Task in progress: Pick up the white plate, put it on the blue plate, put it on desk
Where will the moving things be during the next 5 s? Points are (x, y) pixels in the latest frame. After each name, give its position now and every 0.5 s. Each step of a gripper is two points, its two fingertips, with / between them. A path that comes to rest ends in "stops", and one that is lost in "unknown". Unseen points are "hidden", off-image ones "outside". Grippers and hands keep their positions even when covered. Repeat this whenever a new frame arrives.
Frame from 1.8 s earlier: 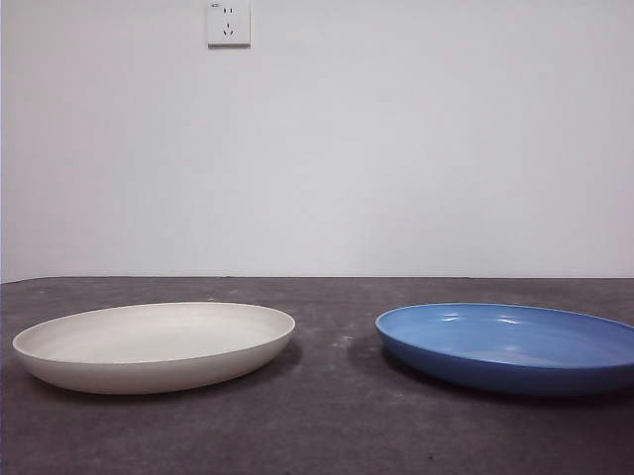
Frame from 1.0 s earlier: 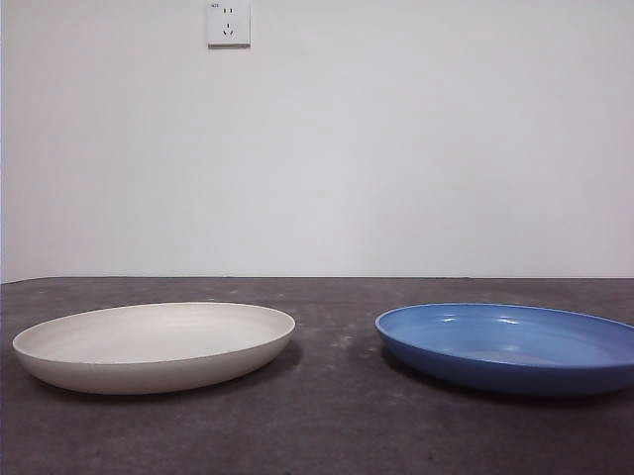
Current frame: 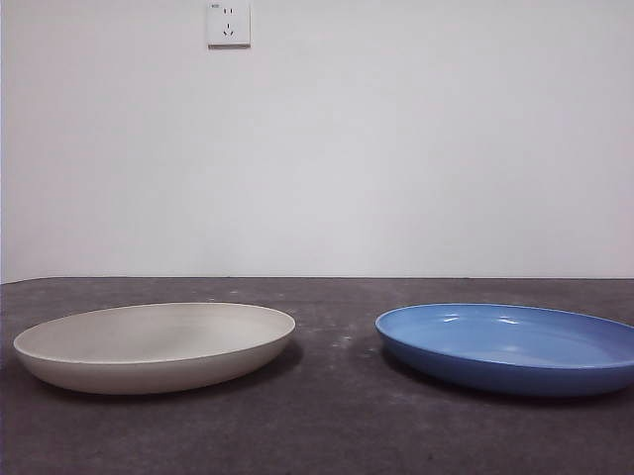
white plate: (155, 347) (155, 347) (155, 347) (155, 347) (155, 347) (155, 347) (155, 347) (155, 347) (155, 347) (162, 345) (172, 342)
left gripper: outside outside outside outside outside (31, 150)/(129, 78) (31, 248)/(131, 188) (30, 316)/(134, 259) (22, 353)/(130, 293) (40, 348)/(105, 315) (63, 334)/(77, 334)

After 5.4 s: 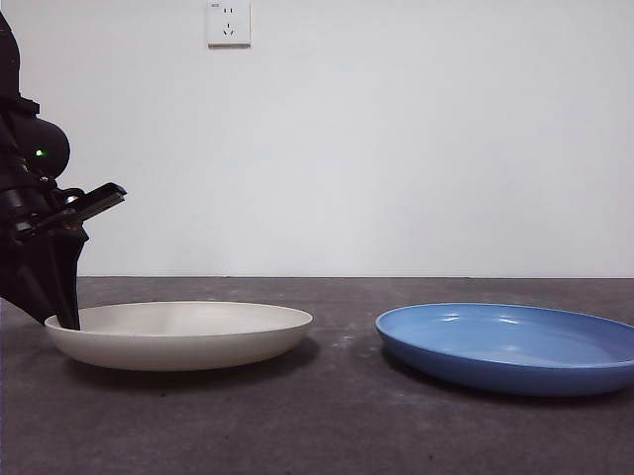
white plate: (178, 335) (245, 251) (372, 233) (466, 215) (516, 271) (528, 307) (520, 321) (515, 326) (510, 331) stops
left gripper: (61, 331)/(76, 331) (117, 256)/(135, 249) (225, 244)/(239, 235) (324, 236)/(329, 219) (377, 276)/(383, 260) (394, 302)/(399, 286) (388, 312)/(393, 297) (382, 312)/(394, 299) (369, 308)/(409, 291) (346, 266)/(432, 227) (340, 177)/(435, 127)

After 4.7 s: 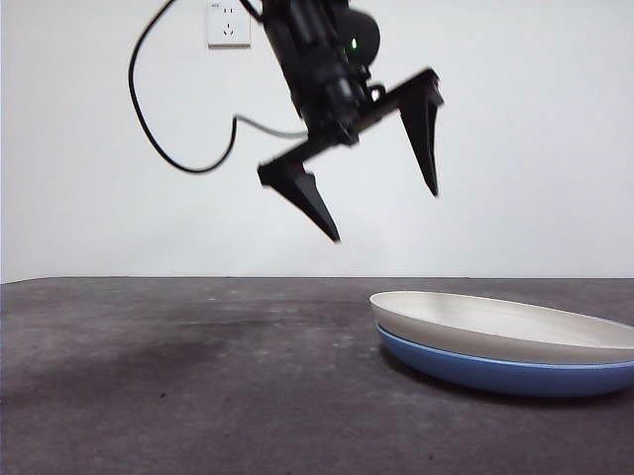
left gripper: (338, 241)/(436, 196) (341, 139)/(435, 86) outside outside outside outside outside outside outside outside outside
right gripper: outside outside outside outside outside outside (525, 87)/(632, 117) (549, 205)/(632, 231) (559, 270)/(632, 296) (555, 311)/(632, 334) (574, 327)/(623, 339)

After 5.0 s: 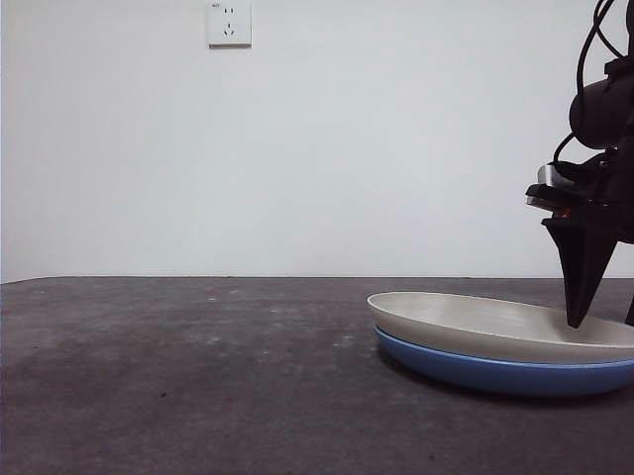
white plate: (506, 332) (500, 333) (495, 333) (490, 328) (437, 309) (354, 296) (306, 319) (290, 339) (288, 344) stops
blue plate: (512, 350) (507, 351) (502, 351) (497, 346) (444, 329) (361, 317) (313, 341) (297, 362) (295, 367) stops
right gripper: (575, 328)/(622, 339) (589, 342)/(614, 346) (599, 345)/(612, 347) (599, 329)/(608, 330) (546, 311)/(557, 312) (469, 301)/(480, 304) (428, 325)/(440, 327) (416, 351)/(427, 352) (408, 329)/(446, 347) (440, 236)/(515, 271) (506, 60)/(609, 114)

